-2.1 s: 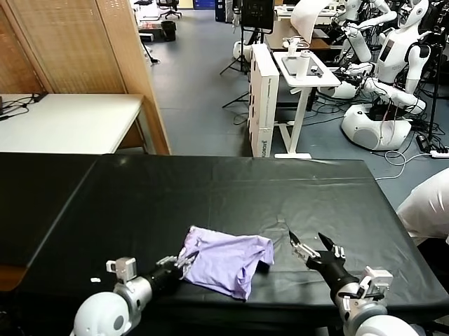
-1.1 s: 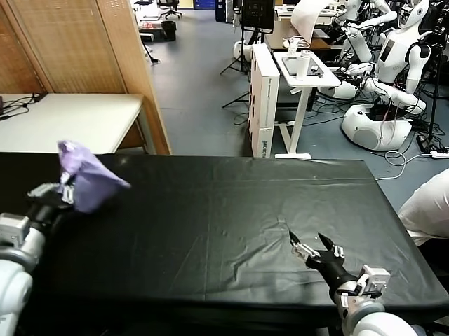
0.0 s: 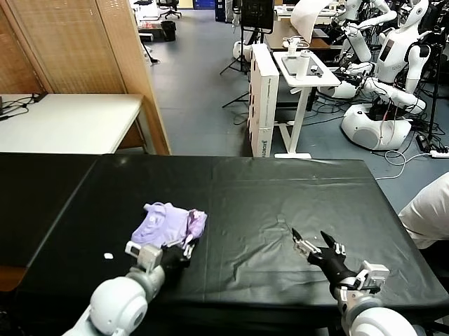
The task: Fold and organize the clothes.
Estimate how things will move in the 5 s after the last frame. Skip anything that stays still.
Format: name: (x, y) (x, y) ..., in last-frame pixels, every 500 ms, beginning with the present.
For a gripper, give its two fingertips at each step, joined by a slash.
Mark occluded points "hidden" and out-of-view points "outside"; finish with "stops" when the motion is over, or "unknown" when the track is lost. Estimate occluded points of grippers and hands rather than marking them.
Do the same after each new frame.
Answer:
lavender printed T-shirt: (168, 226) (196, 218) (215, 211) (219, 211) (224, 215) (230, 218) stops
robot's left gripper: (194, 241)/(198, 243) (219, 227)/(223, 229) (243, 219)/(247, 221) (246, 215)/(252, 216) (240, 203)/(265, 205) (186, 202)/(213, 211) (165, 209)/(191, 218) (168, 205)/(194, 214) (178, 211)/(203, 221) stops
robot's right gripper: (322, 228)/(293, 224) (318, 237)/(289, 234) (321, 243)/(291, 239) (321, 242)/(291, 239) (317, 234)/(287, 234) (302, 211)/(273, 217) (280, 212)/(255, 223) (286, 218)/(260, 228) (291, 222)/(266, 231) (291, 213)/(264, 221) (279, 217)/(253, 227)

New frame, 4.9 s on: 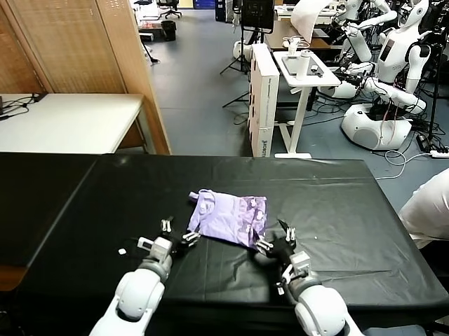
robot's left gripper: (179, 214)/(203, 224) (179, 214)/(203, 223) (178, 210)/(203, 220) (180, 188)/(205, 197) (182, 184)/(205, 192) (188, 189)/(211, 197) (183, 191)/(205, 199) (175, 172)/(200, 177) (154, 174)/(185, 179) (130, 198)/(167, 201) (124, 218)/(162, 218)
robot's right gripper: (279, 217)/(254, 226) (288, 222)/(263, 232) (294, 212)/(268, 219) (291, 201)/(265, 206) (285, 194)/(261, 198) (285, 198)/(261, 202) (286, 202)/(262, 205) (286, 188)/(260, 191) (310, 184)/(280, 188) (323, 207)/(290, 211) (329, 218)/(295, 222)

